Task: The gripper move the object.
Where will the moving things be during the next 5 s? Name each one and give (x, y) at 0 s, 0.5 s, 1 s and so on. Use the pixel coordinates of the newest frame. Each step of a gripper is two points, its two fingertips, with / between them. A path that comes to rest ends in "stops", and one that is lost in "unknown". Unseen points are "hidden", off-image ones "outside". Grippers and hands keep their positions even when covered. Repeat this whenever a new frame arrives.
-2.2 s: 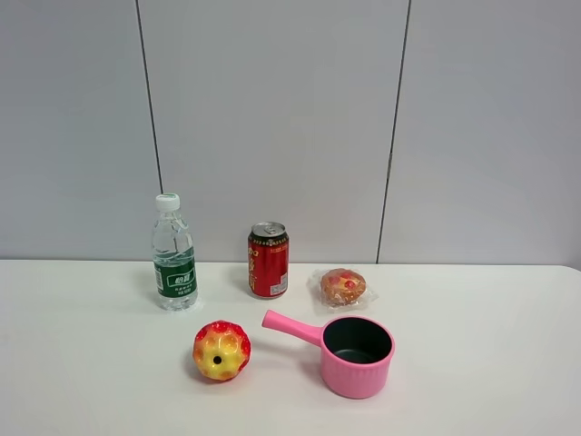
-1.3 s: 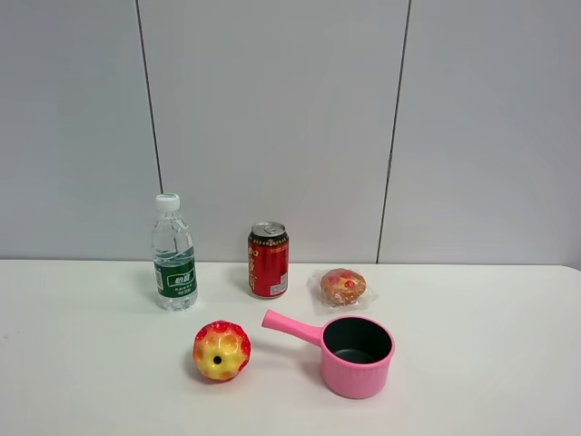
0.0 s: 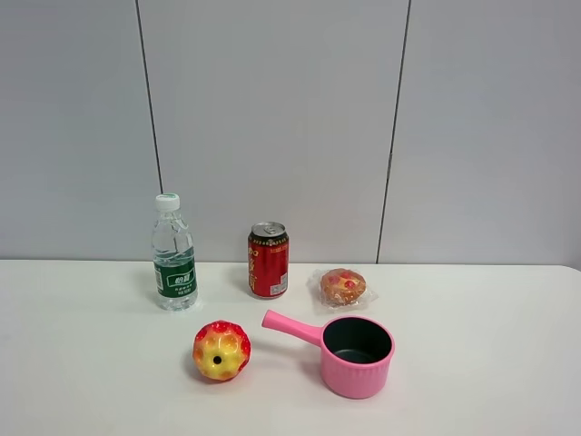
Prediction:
plastic-wrapped muffin: (343, 286) (343, 286) (343, 286) (343, 286) (343, 286) (343, 286) (343, 286) (343, 286) (343, 287) (347, 279) (334, 228)
black robot gripper: outside outside outside (391, 208)/(443, 202) (349, 238)/(405, 232) (308, 269)/(366, 262) (310, 282)/(368, 273) (313, 294)/(371, 283) (315, 301)/(366, 290) (324, 292)/(365, 283) (310, 244)/(353, 233)

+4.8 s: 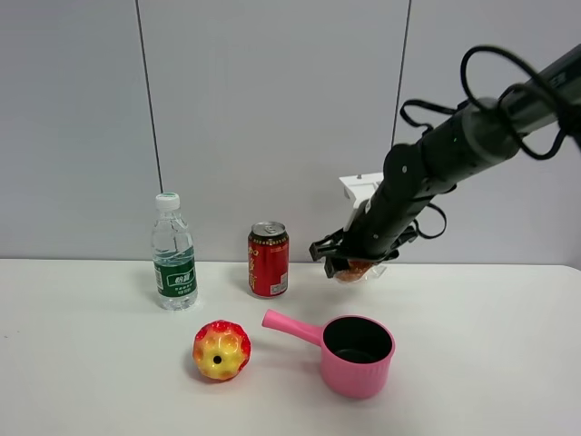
plastic-wrapped muffin: (352, 263) (306, 174) (192, 145) (139, 280) (119, 338) (126, 349) (134, 360) stops
black robot gripper: (330, 277)/(370, 268) (281, 194)/(327, 182) (165, 173)/(215, 156) (114, 310)/(159, 288) (92, 365)/(138, 335) (90, 358)/(140, 313) (88, 350)/(141, 291) outside outside outside outside

